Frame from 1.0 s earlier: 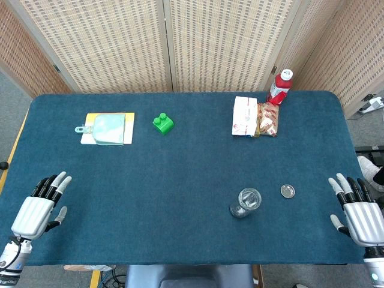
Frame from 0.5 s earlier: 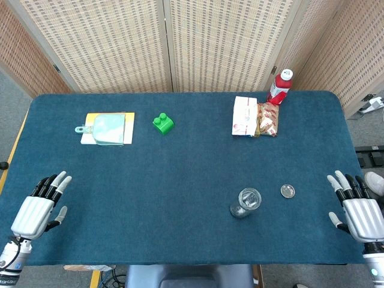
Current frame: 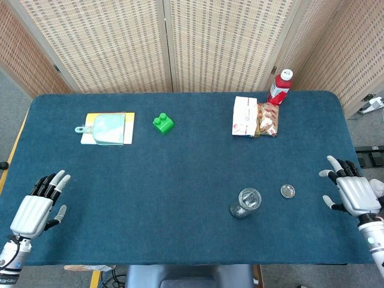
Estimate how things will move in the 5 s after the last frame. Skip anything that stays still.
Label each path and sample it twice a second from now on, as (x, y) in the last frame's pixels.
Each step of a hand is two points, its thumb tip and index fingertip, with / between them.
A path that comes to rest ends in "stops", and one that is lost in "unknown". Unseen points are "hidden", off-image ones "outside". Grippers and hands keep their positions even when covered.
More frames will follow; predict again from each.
small round metal strainer: (287, 191) (287, 191) (287, 191) (287, 191) (287, 191) (287, 191) (288, 192) (289, 195) (289, 194) (285, 190) (268, 186)
left robot hand: (64, 206)/(69, 176) (61, 206)/(65, 175) stops
right robot hand: (325, 197)/(320, 174) (316, 193)/(313, 182) (304, 191)/(302, 181) (296, 191)/(294, 182) (291, 192)/(289, 184) (289, 193)/(287, 186) (288, 194)/(287, 187) (290, 196)/(290, 191) (290, 194)/(291, 190) (285, 189)/(287, 185) (268, 186)/(270, 182)

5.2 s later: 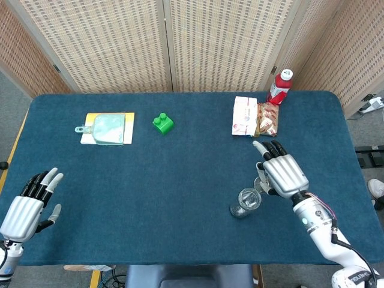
small round metal strainer: (262, 185) (253, 191) (250, 197) stops
right robot hand: (262, 184)/(263, 181) (253, 190)/(255, 186) (250, 196)/(250, 191) (254, 198)/(250, 189) (255, 198)/(246, 182) (260, 206)/(248, 185) (265, 215)/(253, 191) (263, 213)/(251, 193) (264, 211)/(252, 192) (282, 211)/(270, 185) (320, 214)/(313, 180)

